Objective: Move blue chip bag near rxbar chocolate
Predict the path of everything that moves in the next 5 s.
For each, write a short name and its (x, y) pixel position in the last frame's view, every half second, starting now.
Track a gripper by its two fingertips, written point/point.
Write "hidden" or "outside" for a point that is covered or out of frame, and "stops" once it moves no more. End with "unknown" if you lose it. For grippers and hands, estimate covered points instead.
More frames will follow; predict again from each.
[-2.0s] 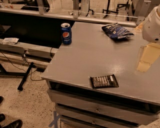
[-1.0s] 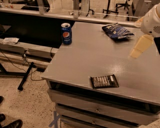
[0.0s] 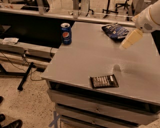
blue chip bag: (117, 32) (117, 32) (117, 32) (117, 31) (116, 31) (116, 30) (117, 30) (112, 33) (108, 42) (105, 54) (102, 60)
robot gripper: (121, 48)/(132, 19) (115, 43)/(130, 20) (110, 40)/(127, 24) (111, 39)/(126, 26) (113, 38)/(125, 29) (117, 36)/(123, 29) (121, 32)/(124, 27) (118, 35)/(121, 29) (115, 43)/(117, 37) (111, 55)/(113, 48) (108, 61)/(110, 54)

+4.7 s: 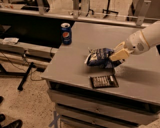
blue chip bag: (104, 58) (101, 61) (101, 60) (103, 57) (103, 57) (103, 58) (101, 58) (101, 58) (103, 58) (107, 59) (109, 61)
robot gripper: (110, 59)/(112, 52) (107, 62)/(109, 55) (109, 66)/(112, 49) (116, 65)/(119, 40) (118, 62)/(122, 38) (117, 62)/(120, 40) (112, 63)/(113, 46) (111, 58)/(112, 50) (113, 55)/(114, 51) (117, 56)/(118, 51) (119, 57)/(120, 51)

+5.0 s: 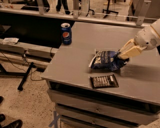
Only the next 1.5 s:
robot gripper: (119, 57)/(120, 51) (118, 58)/(119, 52) (118, 60)/(117, 53) (127, 65)/(118, 45)

